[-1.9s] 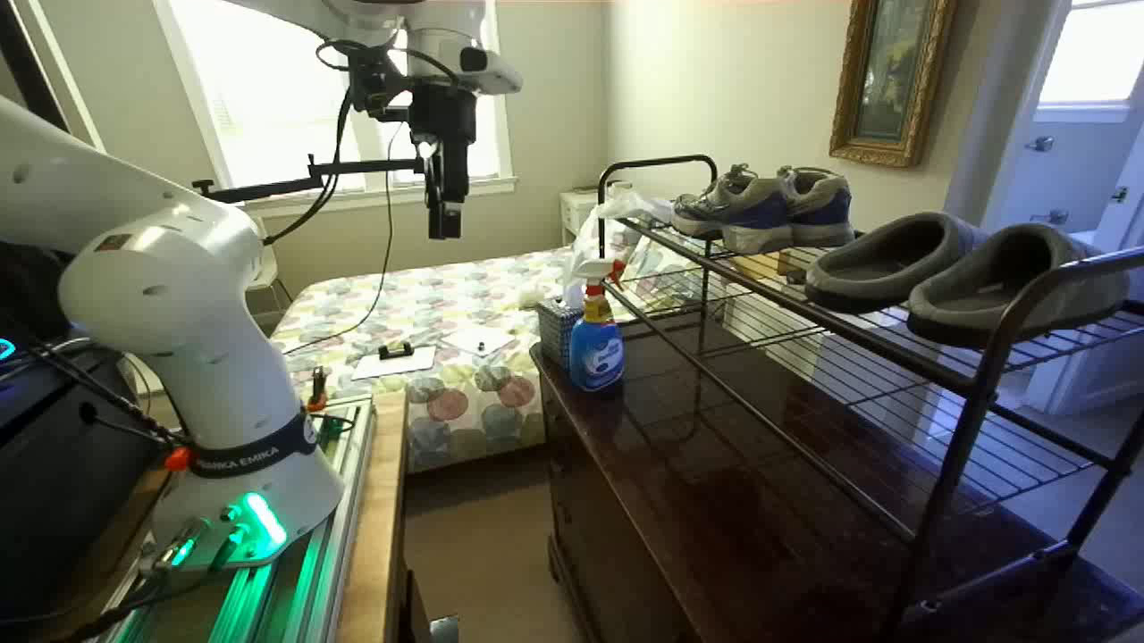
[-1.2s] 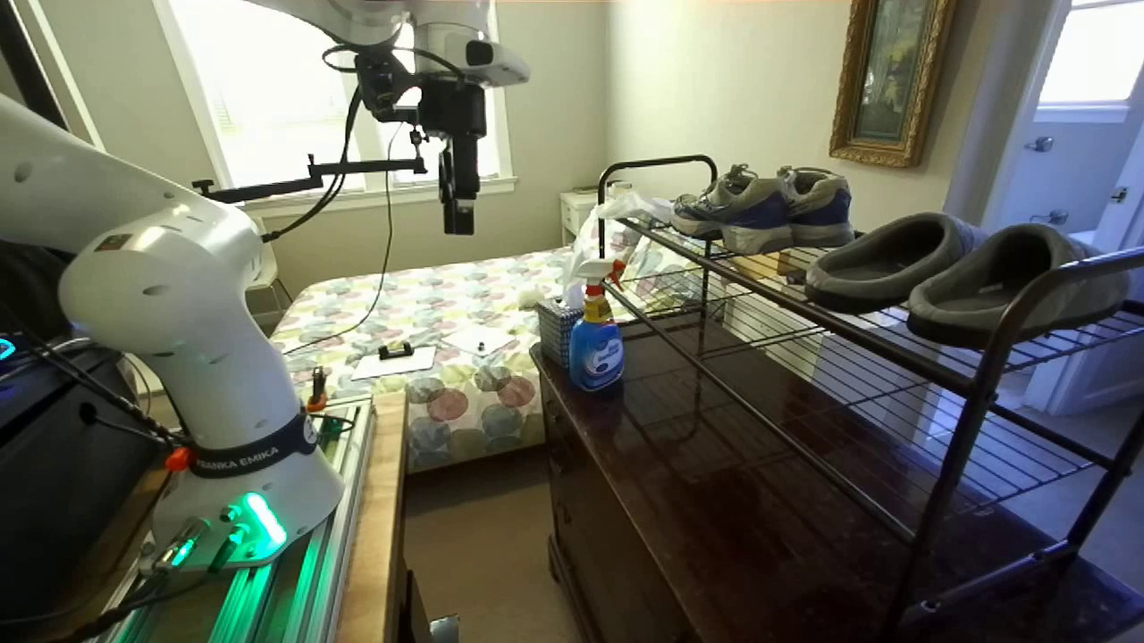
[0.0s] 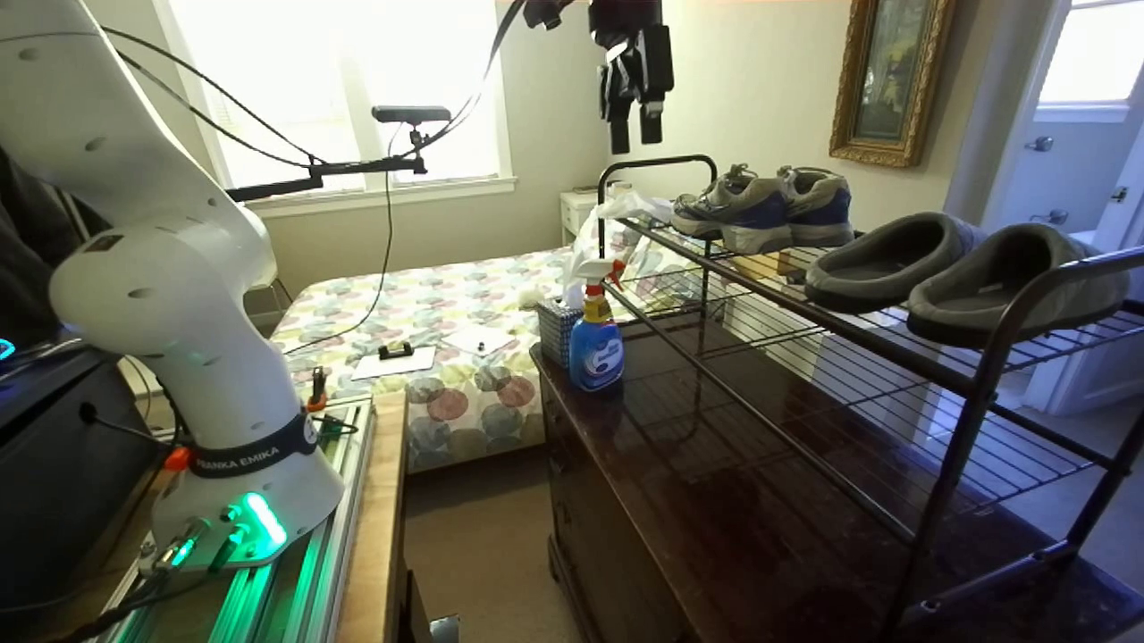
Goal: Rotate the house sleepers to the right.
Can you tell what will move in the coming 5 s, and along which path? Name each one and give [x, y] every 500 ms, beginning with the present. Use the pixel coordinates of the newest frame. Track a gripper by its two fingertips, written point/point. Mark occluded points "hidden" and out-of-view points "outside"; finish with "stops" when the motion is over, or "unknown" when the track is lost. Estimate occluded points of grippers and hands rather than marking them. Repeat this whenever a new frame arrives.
gripper: [654, 142]/[625, 154] [675, 158]/[634, 158] [760, 177]/[707, 165] [814, 161]/[753, 154] [866, 182]/[788, 172] [953, 215]/[865, 199] [1011, 224]/[917, 208] [1003, 249]/[912, 230] [995, 285]/[909, 259] [1006, 275]/[919, 248] [1015, 281]/[929, 253]

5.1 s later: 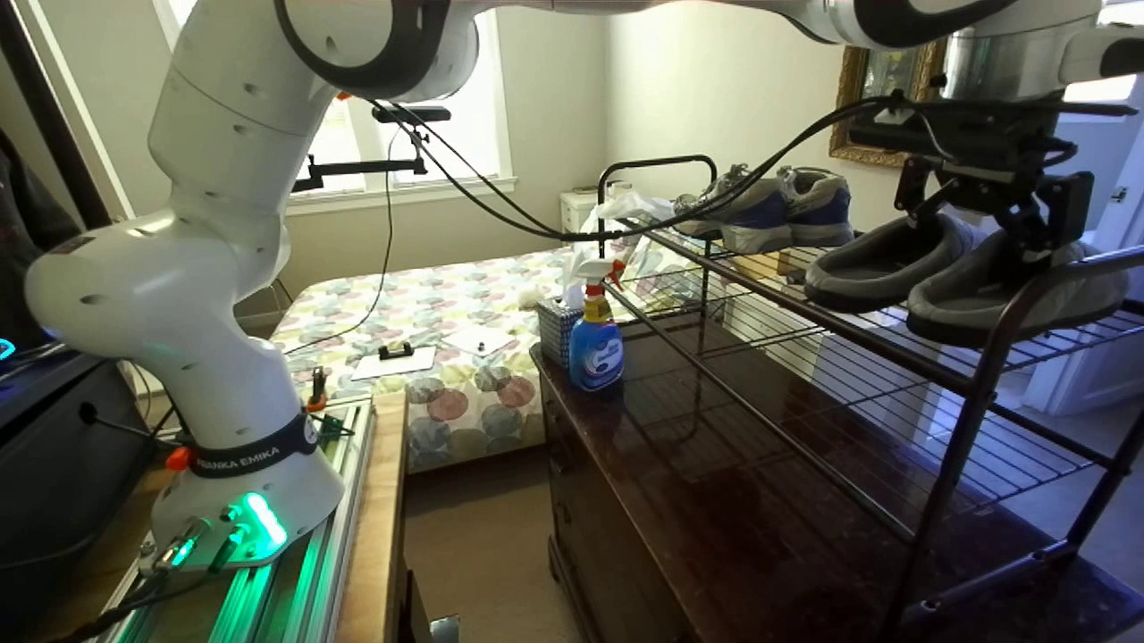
gray house slipper: [896, 261] [896, 261] [903, 256] [914, 250] [910, 212] [890, 176] [885, 178] [926, 176] [967, 173] [996, 176] [983, 206]
gray house slipper: [1015, 284] [1015, 284] [1011, 280] [1004, 273] [994, 232] [969, 198] [947, 203] [961, 202] [974, 200] [981, 203] [961, 234]
gripper: [1015, 281]/[928, 254] [999, 297]/[910, 270] [986, 287]/[932, 273] [970, 284]/[957, 280] [961, 230]/[953, 228] [925, 198]/[917, 196] [915, 202]/[910, 200] [915, 182]/[913, 179] [974, 179]/[974, 175] [954, 202]/[956, 199] [949, 229]/[951, 226]

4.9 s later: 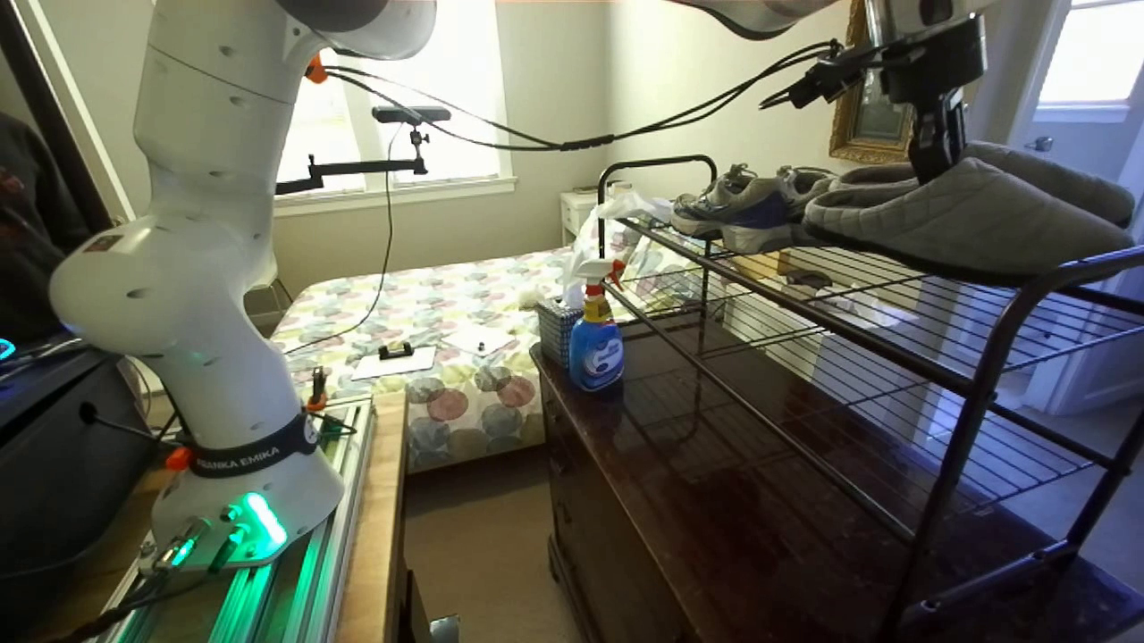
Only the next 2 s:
gray house slipper: [985, 191] [978, 246] [1001, 256] stops
gray house slipper: [967, 220] [945, 275] [956, 282] stops
gripper: [952, 216]/[954, 213] [936, 265]/[939, 262] [953, 272]/[958, 269] [939, 269]/[961, 255] [892, 230]/[913, 211]

